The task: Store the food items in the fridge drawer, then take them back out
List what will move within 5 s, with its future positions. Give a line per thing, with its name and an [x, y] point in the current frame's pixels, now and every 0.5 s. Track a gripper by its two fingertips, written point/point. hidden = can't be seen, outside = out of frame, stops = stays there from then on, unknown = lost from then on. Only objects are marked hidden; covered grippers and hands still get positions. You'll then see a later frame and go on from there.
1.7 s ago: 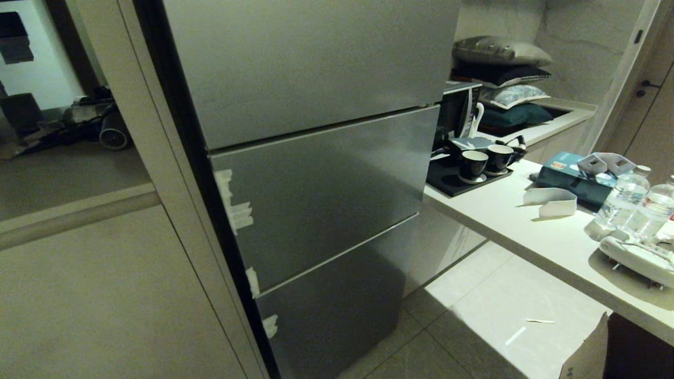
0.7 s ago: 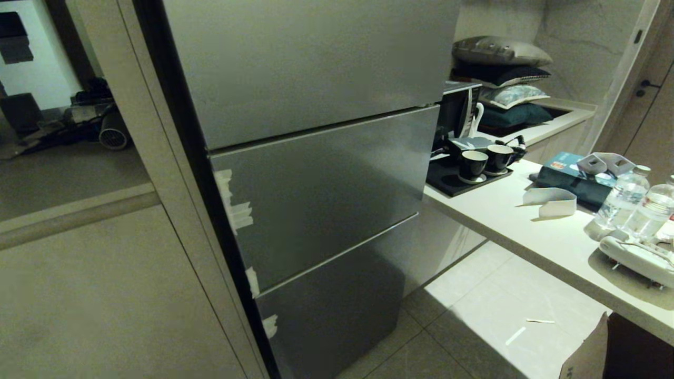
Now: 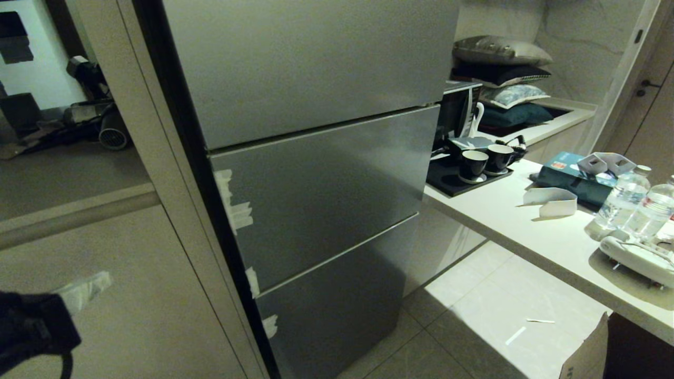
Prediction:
silver middle fridge door: [335, 194] [335, 194] [335, 194] [335, 194] [335, 194] [335, 194] [335, 194] [337, 195] [339, 196] [342, 198] [349, 206]
left gripper: [110, 279]/[105, 274] [148, 230]/[144, 225] [179, 196]/[176, 191] [199, 185]/[196, 181] [206, 181]/[203, 177] [212, 181]/[209, 177] [215, 184]/[212, 180] [219, 186]/[216, 182] [223, 187]/[220, 183] [230, 191]/[226, 187] [245, 204]/[242, 199]

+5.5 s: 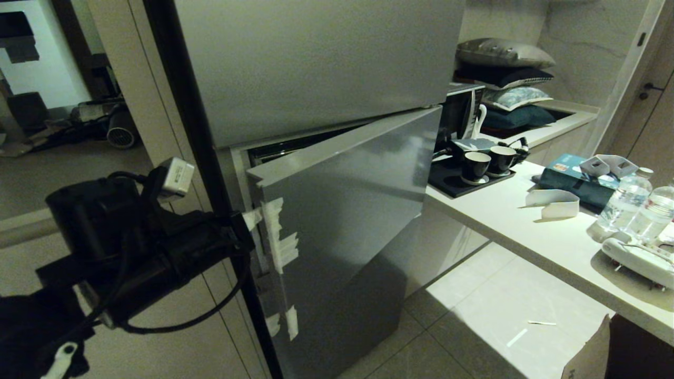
silver middle fridge door: [356, 213] [412, 218] [469, 224] [522, 229] [532, 215] [538, 208] stops
left gripper: [260, 216]/[257, 211] [265, 225]/[261, 220] [269, 235]/[264, 229] [274, 244]/[268, 238] outside outside outside outside outside outside outside

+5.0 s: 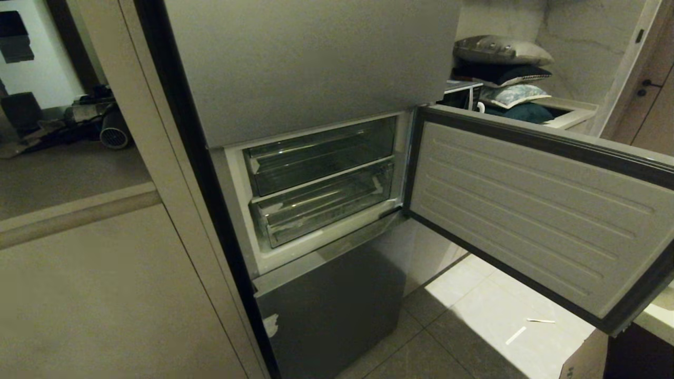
silver middle fridge door: [539, 210] [539, 210] [539, 210] [545, 210] [554, 212] [563, 214] [614, 241] [666, 268] hidden hidden hidden
clear plastic fridge drawer: [322, 203] [322, 203] [322, 203] [327, 203] [335, 202] [343, 201] [439, 213] [537, 225] [566, 230] [574, 213] [583, 194]

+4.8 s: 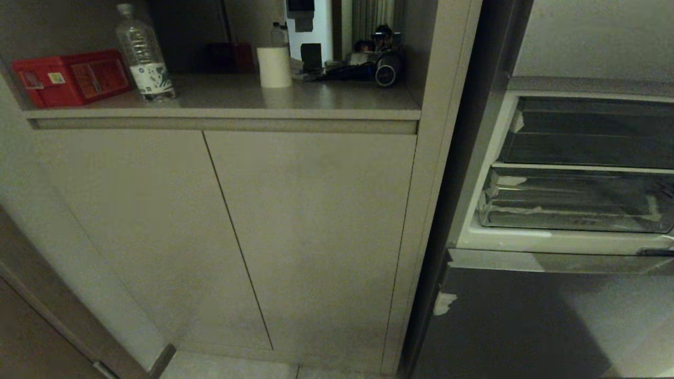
right gripper: outside outside outside outside [546, 229]/[550, 225] [508, 201]/[511, 197] [495, 194]/[498, 190] [496, 189]/[499, 186] [497, 187]/[500, 184] [496, 184]/[499, 181] [492, 182]/[495, 179]

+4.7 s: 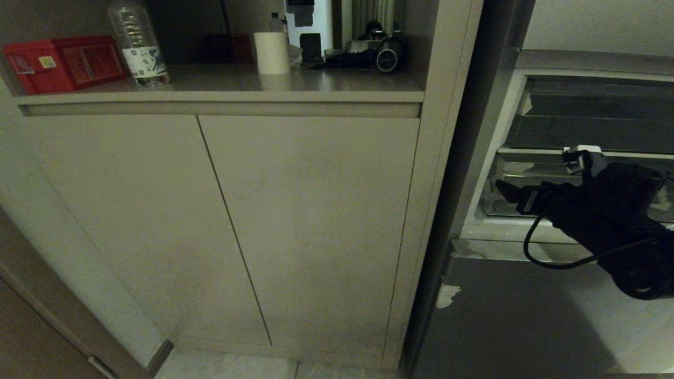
clear plastic fridge drawer: [586, 187] [586, 187] [586, 187] [586, 187] [586, 187] [586, 187] [586, 187] [589, 191] [599, 201] [603, 206] [603, 206]
right gripper: [495, 183]/[498, 180] [490, 181]/[494, 178] [486, 180]/[490, 177] [485, 178]/[489, 175] [487, 178]/[490, 175] [487, 178]/[490, 175] [484, 177]/[487, 174] [490, 183]/[493, 180] [518, 198]/[523, 195] [545, 207]/[575, 206] [569, 212]/[619, 213]

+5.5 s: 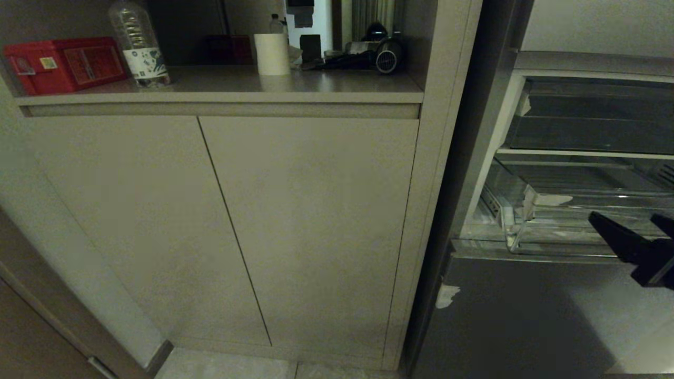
clear plastic fridge drawer: [603, 206] [603, 206] [603, 206] [603, 206] [603, 206] [603, 206] [603, 206] [604, 207] [609, 211] [621, 222] [629, 230]
right gripper: [591, 216]/[653, 217] [609, 217]/[673, 220] [616, 195]/[673, 197] [610, 184]/[651, 184] [603, 173]/[628, 172] [590, 167]/[603, 165] [579, 168]/[583, 165] [576, 181]/[580, 177] [586, 189]/[590, 186] [607, 205]/[611, 202] [625, 215]/[629, 212]

